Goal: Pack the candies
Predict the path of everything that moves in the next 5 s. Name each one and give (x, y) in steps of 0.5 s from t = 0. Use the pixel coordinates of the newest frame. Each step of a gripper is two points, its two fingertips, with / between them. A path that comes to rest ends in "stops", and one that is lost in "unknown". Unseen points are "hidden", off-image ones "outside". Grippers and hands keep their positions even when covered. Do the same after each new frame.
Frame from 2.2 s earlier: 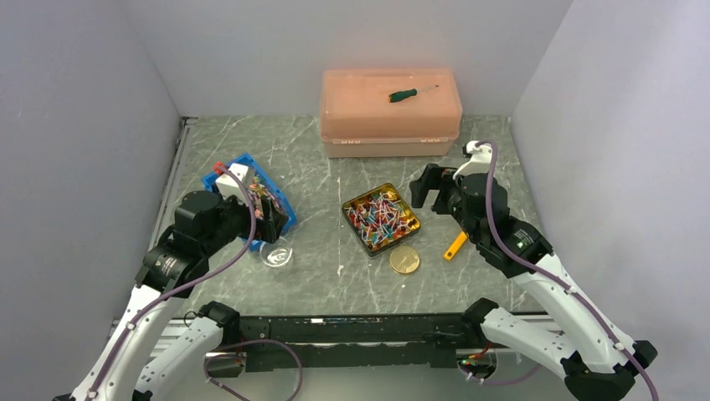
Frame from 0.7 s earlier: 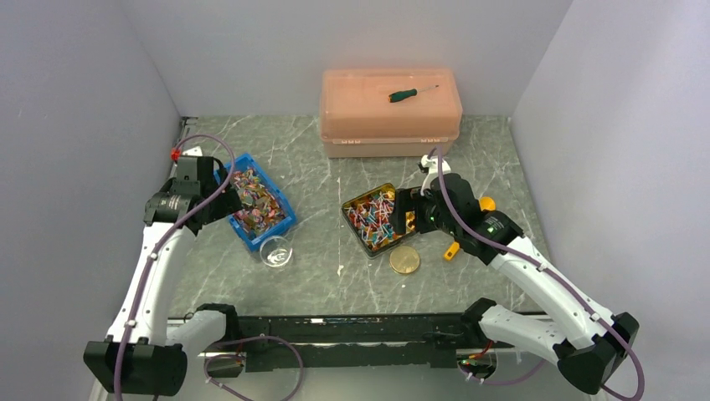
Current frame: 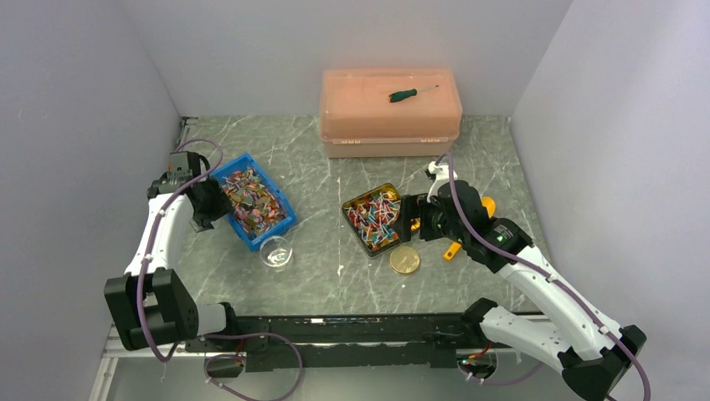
blue candy bin: (251, 200) (251, 200) (251, 200) (253, 200) (277, 199) (299, 200) (306, 206) stops
clear round jar: (276, 254) (276, 254) (276, 254) (276, 254) (279, 258) (281, 263) (281, 268) stops
robot's left gripper: (214, 226)/(232, 215) (221, 221)/(235, 212) (224, 216)/(231, 212) (229, 214)/(232, 212) (254, 205)/(257, 203) (279, 208)/(282, 207) (283, 212)/(286, 212) (275, 212)/(292, 210) (270, 210)/(294, 211) (272, 213)/(299, 220) (272, 212)/(299, 219)
robot's right gripper: (394, 225)/(425, 219) (396, 228)/(427, 222) (396, 232)/(426, 227) (396, 234)/(427, 229) (397, 235)/(427, 231) (397, 236)/(427, 232) (398, 232)/(429, 230) (406, 221)/(429, 218) (413, 212)/(427, 211) (409, 209)/(422, 208) (407, 211)/(417, 210)

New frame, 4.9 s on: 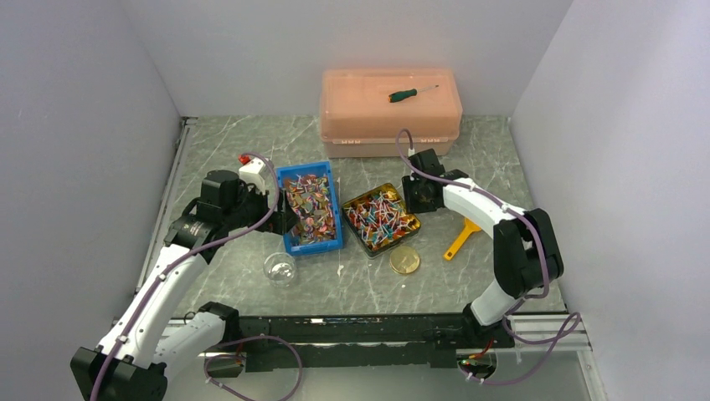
gold tin of lollipops: (380, 219) (380, 213) (379, 207) (373, 206) (369, 205) stops
robot's left gripper: (272, 212)/(299, 219) (272, 212)/(299, 219) (271, 211)/(299, 219) (271, 211)/(299, 219) (271, 211)/(299, 219) (263, 213)/(292, 218) (254, 233)/(285, 230) (253, 262)/(278, 256) (255, 275)/(274, 268) (262, 274)/(271, 270) (269, 275)/(271, 274)
robot's right gripper: (408, 211)/(418, 210) (408, 210)/(411, 210) (409, 210)/(409, 210) (400, 208)/(401, 208) (393, 205)/(394, 205) (386, 200)/(399, 198) (399, 192)/(415, 190) (404, 203)/(420, 202) (406, 213)/(421, 212) (410, 217)/(425, 216) (411, 220)/(427, 219)

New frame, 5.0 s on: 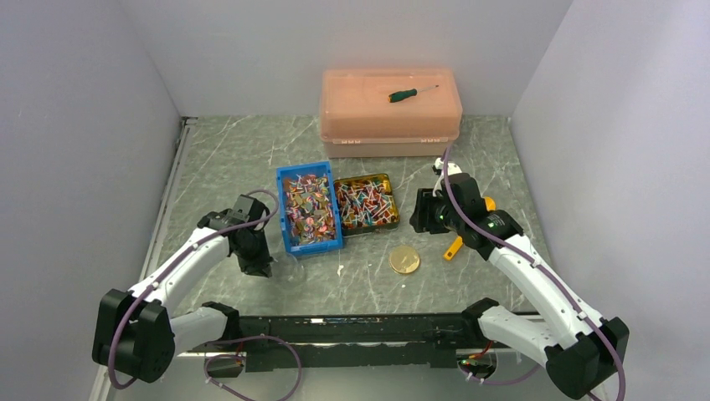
clear round jar: (284, 270) (297, 274) (326, 275) (347, 276) stops
robot's left gripper: (269, 275)/(270, 274) (282, 276)/(283, 276) (309, 273)/(310, 273) (328, 269)/(329, 269) (333, 272)/(335, 272) (332, 271)/(344, 275) (326, 254)/(352, 262) (316, 235)/(347, 251) (304, 228)/(333, 248) stops
robot's right gripper: (411, 220)/(427, 219) (413, 221)/(429, 220) (423, 225)/(440, 225) (432, 222)/(452, 227) (434, 226)/(457, 235) (441, 227)/(465, 239) (452, 232)/(475, 245) (450, 237)/(472, 251) (453, 234)/(471, 247) (457, 233)/(471, 243) (459, 236)/(465, 240)

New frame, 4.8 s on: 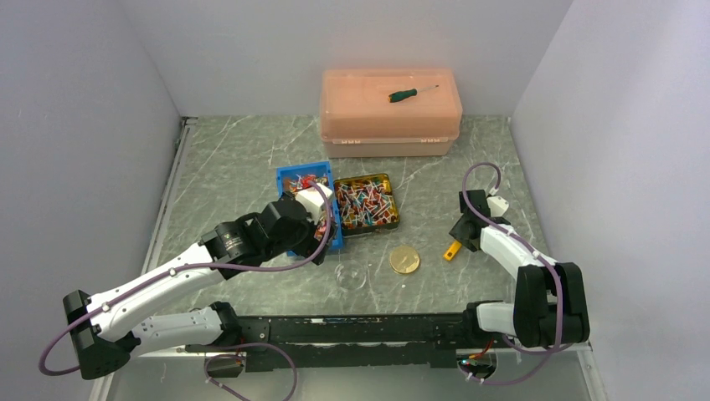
orange scoop: (470, 227) (468, 220) (464, 203) (431, 198) (396, 207) (365, 223) (338, 237) (330, 242) (328, 244) (330, 245) (334, 245)
robot's left gripper: (302, 223)/(331, 243) (301, 223)/(330, 242) (295, 219)/(325, 236) (280, 197)/(312, 205) (266, 202)/(297, 203) (271, 209)/(295, 207) (284, 225)/(303, 221) (289, 232)/(302, 229) (294, 231)/(299, 230) (299, 231)/(299, 231) (302, 229)/(302, 229)
robot's right gripper: (459, 235)/(468, 242) (460, 233)/(466, 238) (456, 217)/(463, 221) (430, 213)/(437, 214) (397, 222)/(404, 220) (377, 241)/(382, 236) (357, 248)/(361, 240) (349, 250)/(352, 241) (349, 254)/(352, 245) (350, 254)/(353, 246) (349, 263)/(357, 236)

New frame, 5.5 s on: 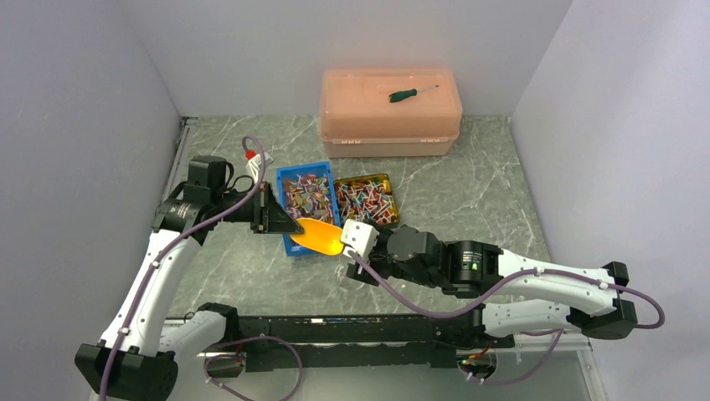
orange scoop: (338, 246) (338, 247) (338, 247) (341, 248) (343, 248) (345, 248) (346, 243) (349, 248) (355, 254) (358, 257) (354, 262)
robot's left gripper: (303, 230)/(303, 230) (305, 232)/(305, 232) (306, 232)/(306, 232) (309, 233)/(309, 233) (312, 233)/(312, 233) (310, 237)/(316, 237) (295, 219)/(311, 219) (268, 205)/(293, 203) (261, 206)/(283, 204) (267, 201)/(286, 199) (279, 203)/(284, 202)
robot's right gripper: (349, 263)/(358, 237) (345, 256)/(351, 239) (347, 253)/(350, 243) (348, 253)/(352, 242) (350, 253)/(353, 242) (349, 253)/(353, 243) (351, 250)/(355, 241) (356, 255)/(361, 246) (358, 262)/(364, 254) (359, 265)/(365, 258) (357, 268)/(363, 261)

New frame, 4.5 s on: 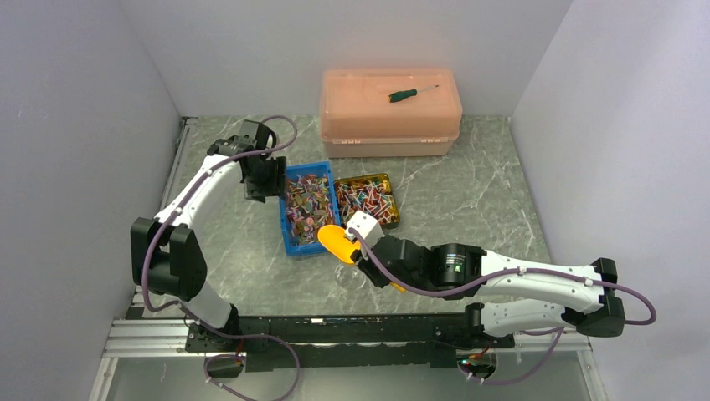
orange scoop: (358, 257) (354, 262) (350, 266) (348, 259) (342, 257) (336, 253) (326, 244) (319, 239) stops
robot's left gripper: (266, 201)/(286, 199) (278, 203)/(284, 202) (282, 202)/(282, 202) (280, 212)/(280, 212) (280, 218)/(280, 218) (279, 219)/(279, 219) (280, 219)/(280, 219) (281, 219)/(281, 219) (281, 219)/(281, 219) stops
robot's right gripper: (359, 265)/(365, 257) (357, 268)/(363, 261) (351, 272)/(357, 264) (346, 267)/(352, 260) (344, 263)/(350, 257) (339, 263)/(345, 257) (332, 254)/(338, 248) (326, 250)/(332, 245) (323, 247)/(329, 242) (319, 242)/(325, 237) (325, 243)/(332, 238)

